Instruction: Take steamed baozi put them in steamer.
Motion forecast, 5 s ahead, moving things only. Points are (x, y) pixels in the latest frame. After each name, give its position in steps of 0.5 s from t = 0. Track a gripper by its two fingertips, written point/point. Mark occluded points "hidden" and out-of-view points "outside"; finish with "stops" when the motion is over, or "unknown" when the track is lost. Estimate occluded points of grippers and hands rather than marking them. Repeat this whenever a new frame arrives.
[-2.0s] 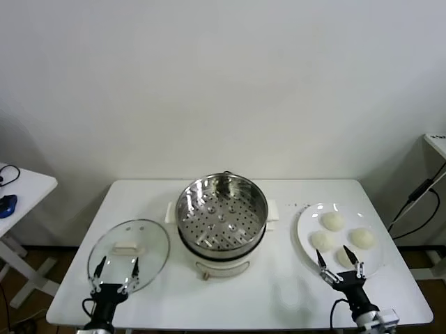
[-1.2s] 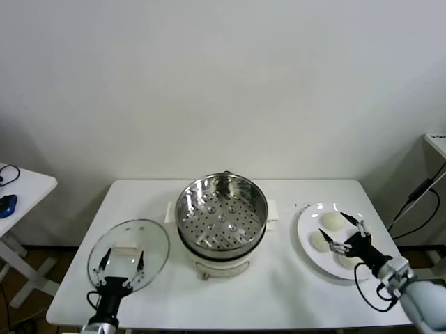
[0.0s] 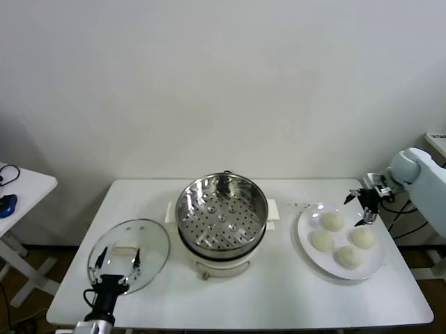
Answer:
white steamed baozi: (332, 221) (332, 221) (332, 221) (331, 217) (329, 214) (307, 181) (257, 167) (243, 181) (229, 195) (225, 200) (227, 200)
robot's left gripper: (105, 249)/(136, 250) (103, 250)/(134, 251) (103, 251)/(134, 252) (102, 252)/(134, 252) (101, 252)/(133, 253) (102, 253)/(133, 254) (103, 253)/(134, 255) (102, 255)/(133, 257) stops
robot's right gripper: (342, 205)/(352, 227) (332, 208)/(342, 229) (329, 212)/(339, 232) (328, 214)/(335, 230) (323, 201)/(331, 217) (284, 168)/(296, 183) (235, 169)/(254, 179) (212, 190)/(231, 195) (213, 199)/(232, 202) (216, 200)/(234, 203) (213, 201)/(238, 205)

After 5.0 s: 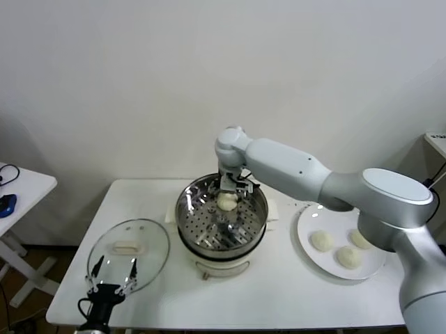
white steamed baozi: (322, 241) (322, 241) (322, 241) (322, 241) (322, 241) (322, 241) (322, 241) (321, 235) (311, 209) (274, 176) (235, 177)
robot's right gripper: (213, 201)/(238, 205) (224, 187)/(250, 195) (278, 174)/(297, 195) (314, 201)/(327, 224) (318, 221)/(329, 244) (316, 229)/(326, 252) (316, 233)/(325, 254) (316, 230)/(324, 249) (303, 194)/(309, 212) (260, 160)/(264, 178) (210, 183)/(215, 201)

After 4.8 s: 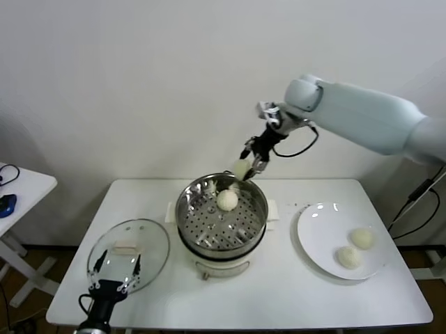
white steamed baozi: (242, 169) (225, 189) (207, 209) (203, 214) (203, 216) stops
robot's right gripper: (226, 171)/(230, 189) (202, 197)/(208, 215) (198, 209)/(205, 226) (196, 213)/(203, 231) (197, 210)/(207, 231) (214, 193)/(227, 215) (289, 189)/(304, 212) (334, 218)/(349, 243) (343, 241)/(357, 265) (340, 246)/(354, 270) (342, 249)/(354, 270)

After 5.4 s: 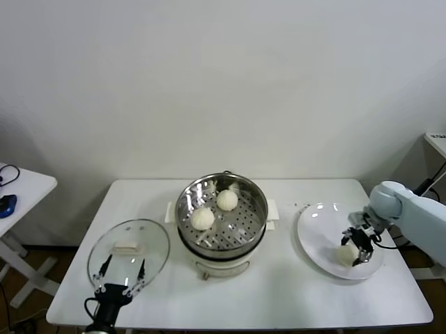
white steamed baozi: (347, 255) (316, 217) (281, 189) (239, 207) (228, 230) (227, 238) stops
robot's left gripper: (110, 257)/(141, 261) (110, 258)/(141, 262) (105, 261)/(138, 264) (105, 266)/(137, 268) (104, 267)/(136, 270) (106, 267)/(138, 270) (106, 266)/(138, 269) (105, 263)/(137, 266) (109, 258)/(141, 261) (110, 253)/(142, 257) (111, 253)/(142, 257)
robot's right gripper: (339, 247)/(350, 266) (309, 205)/(324, 223) (260, 187)/(282, 197) (221, 214)/(245, 215) (215, 237)/(238, 235) (215, 246)/(238, 243) (212, 246)/(240, 242) (218, 225)/(247, 223) (273, 192)/(298, 209) (339, 197)/(357, 219) (361, 218)/(376, 241)

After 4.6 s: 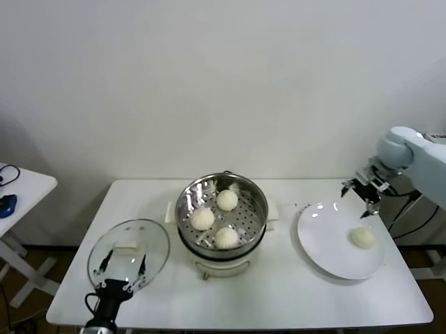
white steamed baozi: (362, 237) (362, 237) (362, 237) (362, 237) (362, 237) (342, 206) (302, 173) (266, 186) (243, 200) (243, 211) (247, 214)
robot's left gripper: (111, 252)/(142, 256) (111, 254)/(143, 258) (111, 254)/(143, 258) (112, 254)/(143, 258) (111, 254)/(143, 258) (115, 253)/(146, 257) (125, 248)/(156, 253) (127, 247)/(159, 253) stops
robot's right gripper: (346, 201)/(364, 224) (362, 220)/(376, 244) (359, 226)/(371, 249) (357, 227)/(367, 250) (357, 229)/(366, 248) (342, 202)/(347, 220) (295, 166)/(298, 184) (253, 177)/(256, 195) (238, 196)/(242, 214) (242, 207)/(246, 225) (245, 209)/(249, 226)

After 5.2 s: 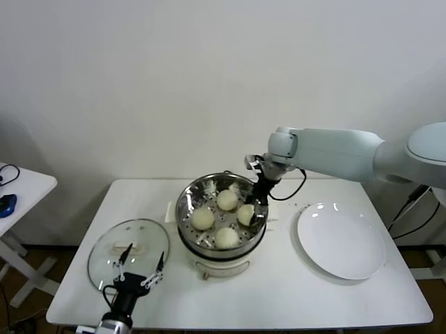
robot's left gripper: (130, 246)/(161, 253) (130, 247)/(161, 254) (129, 246)/(160, 253) (122, 236)/(154, 243) (124, 233)/(156, 239) (121, 232)/(153, 238) (107, 233)/(137, 243) (115, 237)/(129, 254) (119, 235)/(126, 253) (121, 230)/(126, 247) (120, 223)/(126, 240)
robot's right gripper: (246, 208)/(250, 226) (245, 206)/(250, 227) (239, 198)/(244, 220) (246, 182)/(248, 208) (263, 169)/(253, 194) (302, 170)/(281, 187) (329, 210)/(304, 219) (342, 211)/(316, 217) (346, 208)/(319, 214) stops

